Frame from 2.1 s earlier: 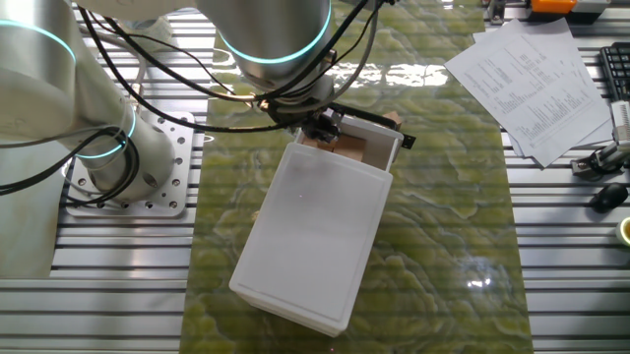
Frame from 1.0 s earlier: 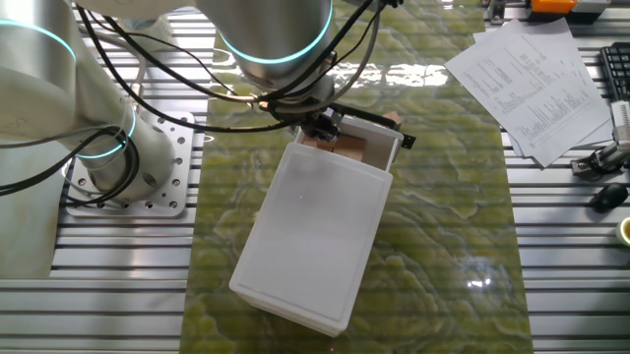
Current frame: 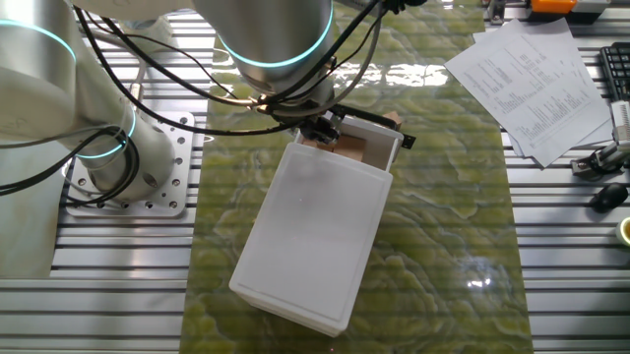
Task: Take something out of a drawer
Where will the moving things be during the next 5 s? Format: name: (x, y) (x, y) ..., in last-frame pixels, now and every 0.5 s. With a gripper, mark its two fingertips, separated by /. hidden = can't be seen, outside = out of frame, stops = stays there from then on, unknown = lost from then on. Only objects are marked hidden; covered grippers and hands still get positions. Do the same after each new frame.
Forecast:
white plastic drawer cabinet: (317, 225) (317, 225) (355, 220) (396, 215) (407, 212) (416, 209) stops
small wooden block: (326, 138) (326, 138) (347, 135) (370, 132) (379, 129) (386, 126) stops
gripper: (297, 127)/(318, 137) (297, 127)/(319, 137) (297, 127)/(319, 137) (296, 128)/(318, 137) (295, 133)/(318, 142) (295, 136)/(318, 144) (287, 146)/(311, 154) (288, 150)/(313, 158) (288, 150)/(308, 158) (293, 151)/(305, 156) (285, 149)/(309, 158)

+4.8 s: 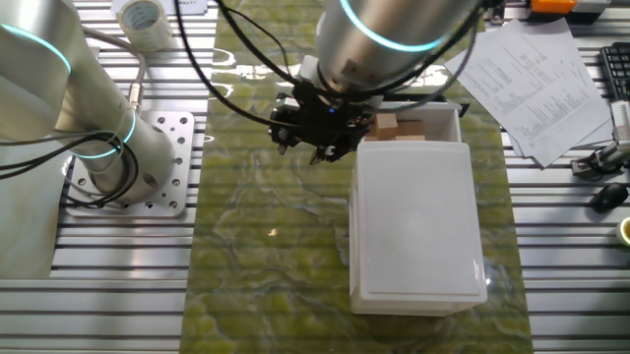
gripper: (285, 149)/(308, 158) (287, 149)/(312, 158) (285, 149)/(309, 158) (287, 149)/(311, 158) (286, 149)/(311, 158) (290, 103)/(317, 113) (285, 76)/(324, 91) (285, 78)/(324, 92) (281, 68)/(331, 83) (284, 73)/(324, 84) (284, 84)/(324, 95)

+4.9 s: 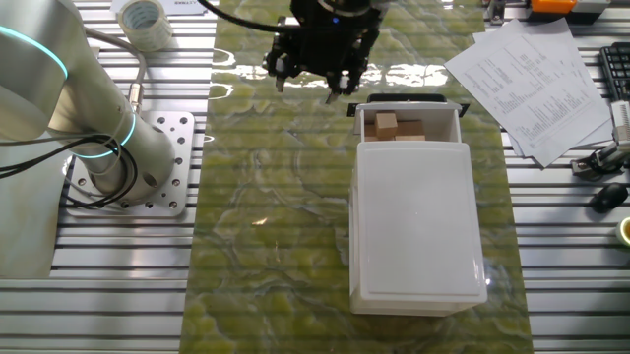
gripper: (284, 86)/(324, 97) (286, 90)/(325, 101) (289, 99)/(328, 109) (284, 94)/(323, 105) (284, 92)/(323, 106) (288, 91)/(327, 104) (341, 106)/(379, 117) (341, 94)/(380, 106) (344, 96)/(382, 108) (345, 95)/(383, 109) (358, 88)/(397, 98)

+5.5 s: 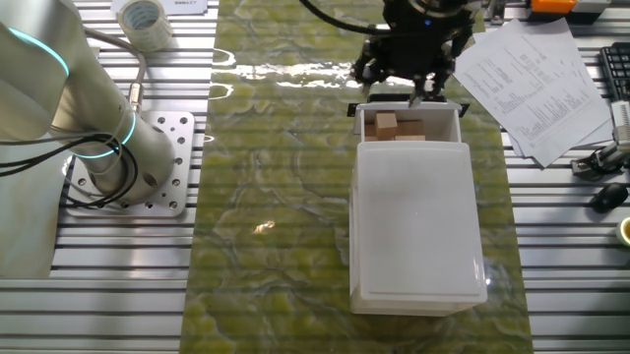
small wooden block: (386, 126) (386, 126) (386, 126) (386, 126) (386, 126) (386, 126) (386, 126) (386, 124) (392, 120) (397, 118) (398, 121)
gripper: (376, 99)/(414, 107) (382, 100)/(419, 108) (381, 105)/(417, 112) (377, 114)/(412, 119) (372, 121)/(407, 125) (370, 120)/(405, 123) (370, 123)/(405, 126) (373, 122)/(402, 125) (379, 122)/(396, 124) (392, 114)/(408, 116) (386, 127)/(402, 129)

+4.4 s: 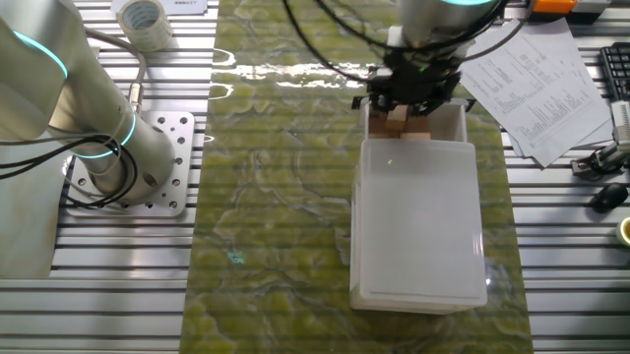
small wooden block: (397, 117) (398, 120) (402, 119) (415, 100) (419, 90) (419, 90) (421, 87) (424, 84) (435, 70) (450, 50) (453, 42)
gripper: (389, 115)/(405, 117) (388, 122)/(404, 124) (397, 117)/(413, 119) (407, 96)/(424, 99) (408, 88)/(425, 93) (408, 89)/(424, 94) (409, 88)/(424, 95) (407, 88)/(422, 96) (432, 62)/(447, 69) (439, 48)/(454, 55) (445, 38)/(459, 45)

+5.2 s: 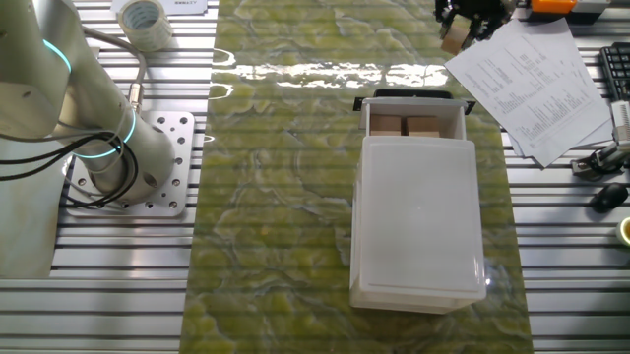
small wooden block: (455, 38) (459, 65) (465, 97) (469, 118) stops
gripper: (443, 40)/(458, 46) (445, 38)/(460, 44) (444, 36)/(464, 43) (437, 32)/(470, 44) (440, 33)/(467, 44) (452, 39)/(454, 40) (455, 35)/(455, 35) (455, 35)/(455, 35) (452, 42)/(452, 42) stops

